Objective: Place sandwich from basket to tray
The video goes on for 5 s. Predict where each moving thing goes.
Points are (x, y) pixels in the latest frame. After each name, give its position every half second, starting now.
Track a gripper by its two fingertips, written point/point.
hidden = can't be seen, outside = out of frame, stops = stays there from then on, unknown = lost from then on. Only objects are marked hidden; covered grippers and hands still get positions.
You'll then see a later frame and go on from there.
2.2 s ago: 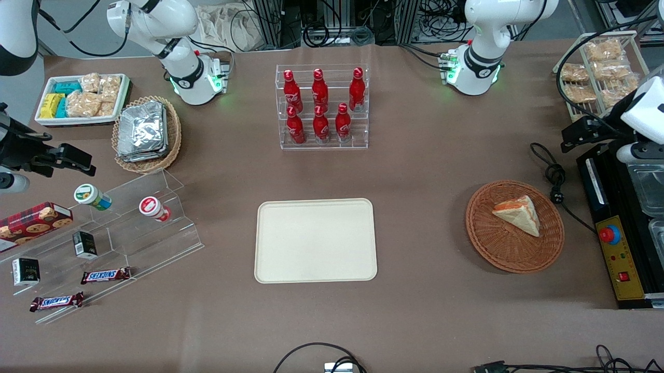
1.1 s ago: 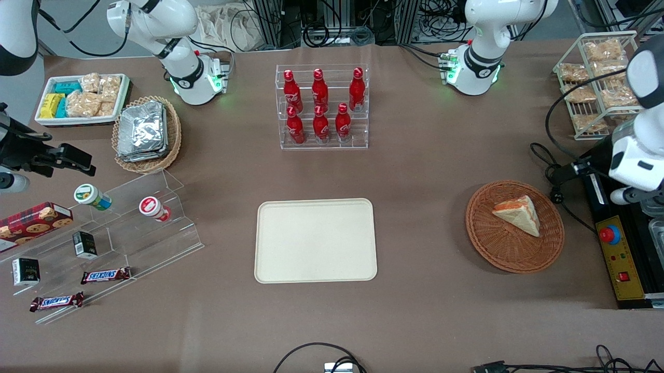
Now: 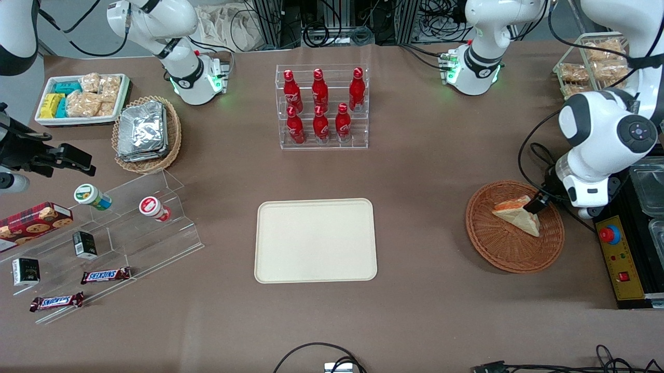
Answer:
wrapped triangular sandwich: (519, 214) (519, 214) (519, 214) (519, 214) (520, 214) (525, 212) (519, 210) (500, 211) (482, 214) (454, 224) (418, 237)
gripper: (527, 209)/(543, 187) (521, 216)/(534, 194) (516, 217)/(528, 195) (512, 218)/(524, 198) (517, 214)/(522, 205) (524, 210)/(527, 205) (514, 204)/(520, 200) (500, 201)/(508, 199) (481, 200)/(487, 199) (458, 209)/(465, 208) (417, 217)/(424, 217)

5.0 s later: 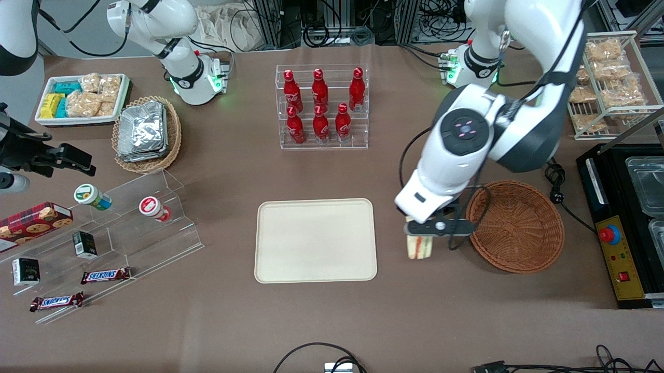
wrapped triangular sandwich: (419, 237) (395, 239) (372, 241) (353, 242) stops
gripper: (418, 217)/(425, 217) (381, 227)/(387, 227) (361, 233)/(366, 234) (352, 232)/(357, 232) (347, 231)/(353, 231) (335, 233)/(360, 233) (340, 241)/(369, 239) (374, 249)/(406, 242) (450, 247)/(486, 232) (495, 226)/(533, 213) (524, 208)/(565, 197)

